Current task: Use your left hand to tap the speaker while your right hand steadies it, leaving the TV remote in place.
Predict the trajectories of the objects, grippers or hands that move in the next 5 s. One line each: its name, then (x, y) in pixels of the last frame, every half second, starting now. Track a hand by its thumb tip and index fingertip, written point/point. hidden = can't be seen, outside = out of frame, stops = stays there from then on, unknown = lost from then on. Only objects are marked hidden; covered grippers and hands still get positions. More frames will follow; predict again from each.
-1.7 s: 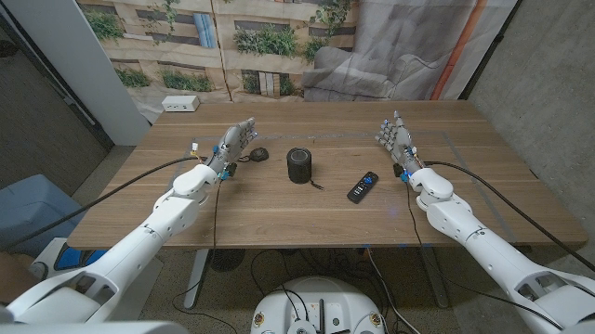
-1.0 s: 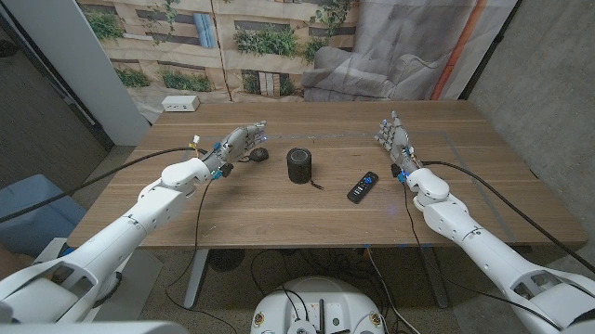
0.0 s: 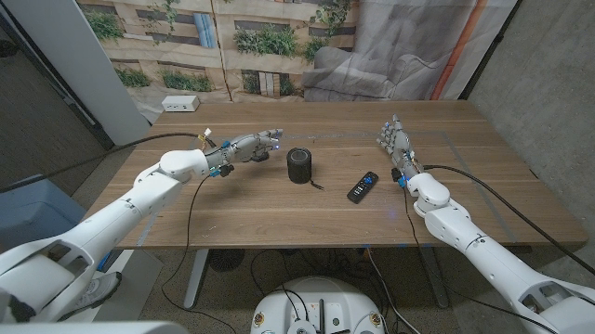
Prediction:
left robot hand: (281, 131)/(280, 135) (282, 149)/(288, 137) (279, 161)/(291, 143) (278, 165)/(295, 147) (278, 167)/(296, 148) (281, 168)/(300, 148) (285, 169)/(303, 148) (290, 171)/(305, 149) (295, 173)/(307, 150) (300, 173)/(308, 148) (302, 173)/(311, 148)
right robot hand: (394, 115)/(387, 123) (395, 117)/(388, 125) (396, 119)/(388, 127) (397, 121)/(389, 128) (398, 122)/(391, 129) (399, 123)/(392, 130) (401, 124)/(395, 132) (403, 125)/(397, 133) (406, 127)/(399, 134) stops

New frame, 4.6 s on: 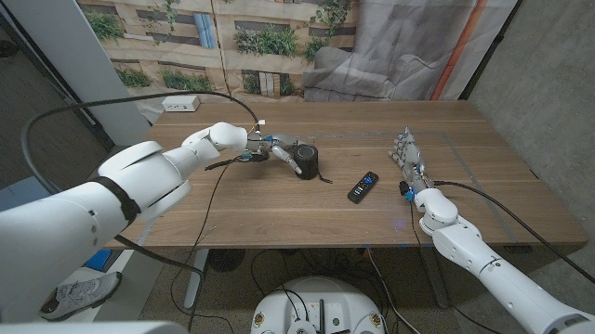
black cylindrical speaker: (306, 162) (308, 162) (310, 159) (313, 154) (317, 151) (322, 149) (326, 148) (333, 146) (340, 144) (346, 146) (347, 150)
left robot hand: (300, 173)/(309, 148) (302, 173)/(311, 148) (306, 171)/(313, 144) (310, 166)/(315, 139) (315, 161)/(316, 137) (320, 158)/(318, 137) (324, 153)/(321, 136) (329, 149)/(325, 136) (336, 146)/(331, 138) (343, 147)/(337, 140) (342, 151)/(338, 144)
right robot hand: (407, 128)/(400, 135) (407, 128)/(400, 135) (407, 125)/(400, 133) (406, 119)/(399, 127) (405, 115)/(398, 122) (404, 112)/(398, 117) (403, 113)/(396, 116) (400, 114)/(396, 114) (393, 119)/(393, 115) stops

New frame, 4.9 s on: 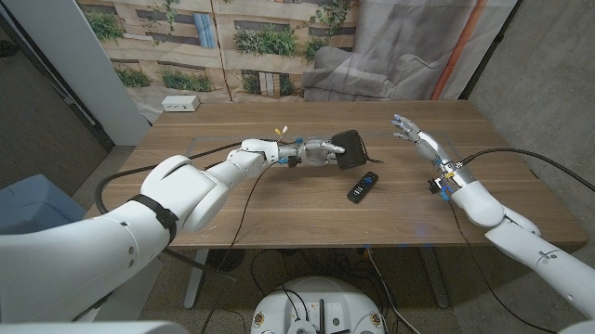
left robot hand: (344, 150)/(339, 144) (335, 153)/(333, 143) (331, 154)/(332, 145) (331, 154)/(332, 146) (331, 155)/(333, 147) (333, 157)/(335, 149) (334, 157)/(336, 149) (336, 157)/(337, 149) (338, 158)/(338, 149) stops
right robot hand: (393, 123)/(395, 115) (394, 126)/(395, 118) (391, 128)/(391, 120) (385, 134)/(384, 122) (379, 142)/(378, 124) (374, 145)/(373, 128) (369, 149)/(367, 131) (365, 154)/(364, 134) (363, 153)/(361, 133) stops

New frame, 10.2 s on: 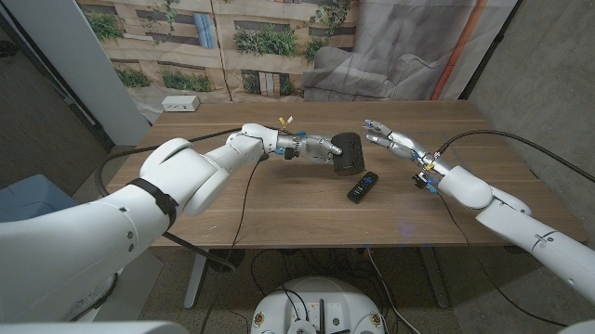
black cylindrical speaker: (348, 154) (337, 152) (327, 149) (330, 147) (330, 148) (326, 151) (322, 153) (319, 156) (316, 158) stops
left robot hand: (341, 152)/(339, 142) (331, 152)/(330, 138) (322, 151)/(322, 134) (327, 151)/(326, 131) (329, 155)/(327, 131) (327, 160)/(325, 133) (325, 163)/(321, 137) (323, 166)/(318, 139) (321, 169)/(316, 141) (320, 171)/(314, 143) (319, 173)/(312, 145)
right robot hand: (366, 137)/(365, 121) (370, 127)/(370, 112) (373, 116)/(376, 104) (374, 110)/(379, 99) (380, 105)/(383, 100) (387, 100)/(385, 106) (394, 100)/(389, 108) (397, 102)/(390, 110) (399, 104)/(392, 113) stops

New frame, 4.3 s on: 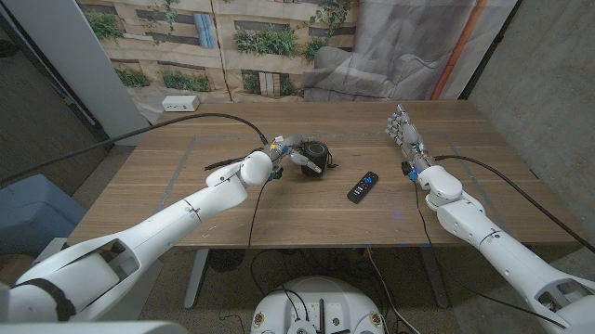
left robot hand: (320, 171)/(314, 142) (319, 172)/(313, 144) (319, 173)/(311, 146) (319, 174)/(310, 148) (317, 174)/(309, 148) (317, 173)/(307, 148) (314, 172)/(304, 148) (310, 168)/(300, 146) (304, 157)/(293, 139) (297, 144)/(286, 132) (289, 132)/(279, 127)
right robot hand: (400, 105)/(392, 114) (399, 106)/(392, 116) (398, 108)/(391, 117) (397, 109)/(390, 119) (394, 110)/(388, 120) (391, 112)/(386, 122) (390, 112)/(384, 122) (388, 112)/(383, 121) (387, 110)/(383, 120) stops

